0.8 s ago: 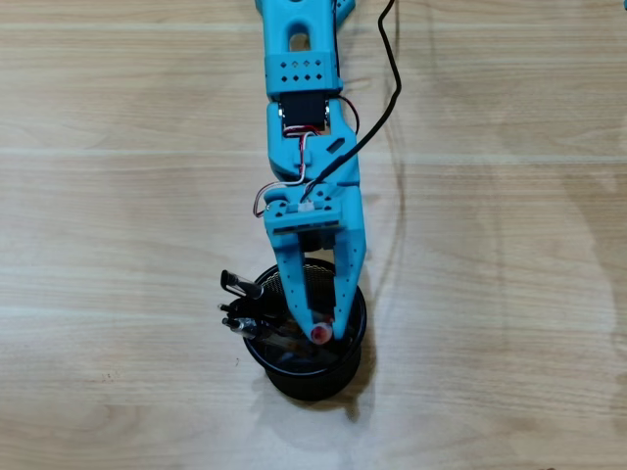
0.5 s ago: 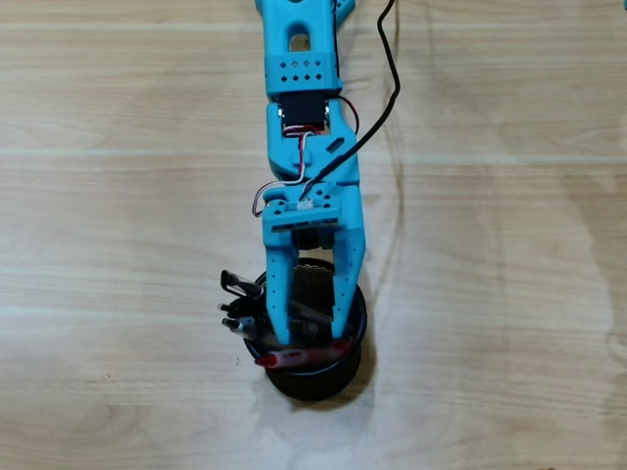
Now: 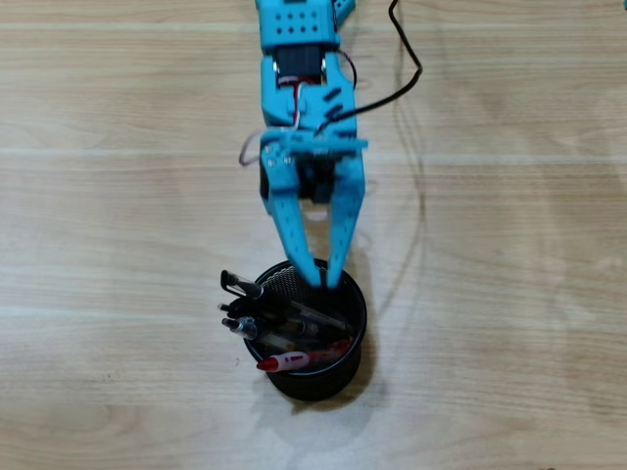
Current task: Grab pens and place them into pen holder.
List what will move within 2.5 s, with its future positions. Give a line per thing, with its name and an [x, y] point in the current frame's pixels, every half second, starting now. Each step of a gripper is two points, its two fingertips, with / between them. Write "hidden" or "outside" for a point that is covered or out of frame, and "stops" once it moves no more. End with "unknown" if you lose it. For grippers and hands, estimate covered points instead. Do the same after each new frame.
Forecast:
blue gripper: [316, 286]/[331, 287] [298, 136]/[308, 140] [306, 124]/[311, 128] [313, 112]/[315, 116] stops

